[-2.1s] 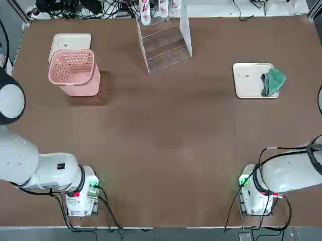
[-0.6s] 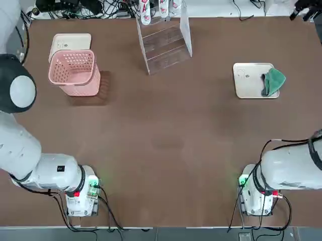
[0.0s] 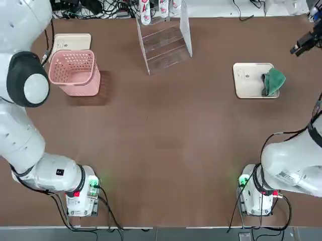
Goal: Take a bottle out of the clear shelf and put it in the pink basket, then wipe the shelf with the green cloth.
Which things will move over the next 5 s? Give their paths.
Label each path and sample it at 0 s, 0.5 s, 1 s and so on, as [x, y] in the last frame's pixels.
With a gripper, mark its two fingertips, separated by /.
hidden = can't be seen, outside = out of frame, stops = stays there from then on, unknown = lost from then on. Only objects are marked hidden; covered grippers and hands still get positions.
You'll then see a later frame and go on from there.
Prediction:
white bottle with pink cap: [145, 7] [145, 7] [145, 7] [145, 7] [145, 7] [145, 7] [145, 7] [144, 5] [143, 2] [136, 1] [109, 6]
green cloth: [273, 82] [273, 82] [273, 82] [273, 82] [273, 82] [273, 82] [272, 82] [269, 81] [264, 79] [254, 64] [247, 44]
right gripper: [291, 52]/[297, 55] [288, 66]/[293, 70] [281, 71]/[286, 75] [280, 72]/[285, 76] [279, 72]/[285, 76] [278, 73]/[284, 76] [277, 75]/[280, 76] [273, 72]/[274, 74] [265, 68]/[267, 69] [258, 52]/[259, 54] [249, 29]/[251, 30]

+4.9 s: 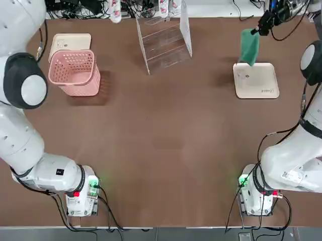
white bottle with pink cap: [114, 5] [95, 15] [77, 27] [73, 34] [66, 42] [68, 52] [69, 59] [68, 63] [67, 68] [69, 71] [69, 72]
green cloth: [250, 47] [244, 39] [240, 32] [245, 28] [235, 22] [221, 20] [201, 27] [178, 29] [167, 34] [169, 24] [166, 23]
left gripper: outside outside [69, 9]/[75, 8] [63, 17]/[69, 15] [58, 28]/[63, 26] [57, 39]/[62, 36] [59, 47]/[64, 44] [59, 52]/[63, 50] [59, 59]/[63, 56] [61, 63]/[66, 61] [62, 64]/[66, 61]
right gripper: [252, 32]/[253, 33] [245, 24]/[247, 25] [241, 18]/[242, 20] [245, 16]/[246, 17] [236, 11]/[237, 13] [221, 9]/[222, 10] [200, 13]/[201, 14] [176, 14]/[178, 16] [164, 18]/[166, 20] [164, 8]/[166, 10] [162, 9]/[163, 11]

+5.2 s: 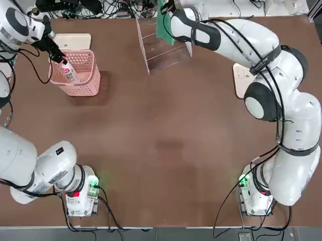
left gripper: [62, 64]/[66, 61] [61, 61]/[66, 59] [61, 58]/[66, 57] [63, 44]/[67, 42] outside outside outside outside outside outside outside

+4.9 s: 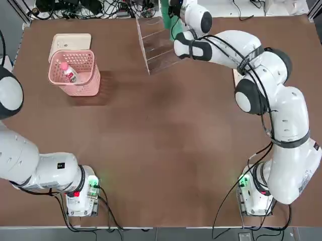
green cloth: [170, 20] [170, 23] [169, 26] [168, 27] [165, 28] [162, 27] [163, 26] [164, 27] [162, 29] [164, 27] [165, 24]
right gripper: [166, 7]/[168, 8] [165, 11]/[166, 12] [163, 14]/[164, 15] [159, 17]/[161, 19] [157, 18]/[158, 19] [156, 13]/[158, 15] [159, 10]/[161, 12] [160, 12]/[161, 14] [155, 17]/[156, 19] [159, 12]/[160, 14] [162, 7]/[164, 9]

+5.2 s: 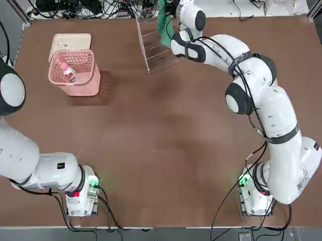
green cloth: [166, 24] [166, 24] [165, 29] [166, 29] [171, 28] [175, 28] [171, 31] [167, 34] [160, 37] [165, 34] [168, 32]
right gripper: [164, 5]/[166, 7] [163, 8]/[164, 9] [159, 16]/[161, 17] [162, 16]/[163, 17] [170, 15]/[171, 17] [175, 15]/[177, 16] [168, 16]/[170, 18] [162, 18]/[163, 20] [155, 21]/[157, 22] [162, 17]/[164, 18] [166, 17]/[167, 18]

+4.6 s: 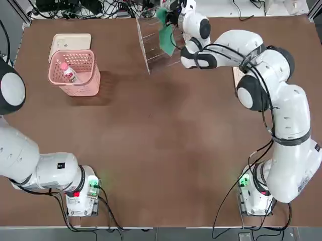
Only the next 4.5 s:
green cloth: [167, 33] [169, 32] [171, 32] [170, 37] [170, 51] [171, 49] [172, 48] [175, 47] [174, 49] [170, 51]
right gripper: [164, 16]/[166, 17] [166, 17]/[168, 18] [169, 18]/[170, 20] [167, 28]/[168, 30] [166, 35]/[168, 36] [168, 34]/[170, 35] [170, 33]/[172, 34] [170, 32]/[171, 34] [167, 36]/[169, 38] [162, 39]/[164, 41]

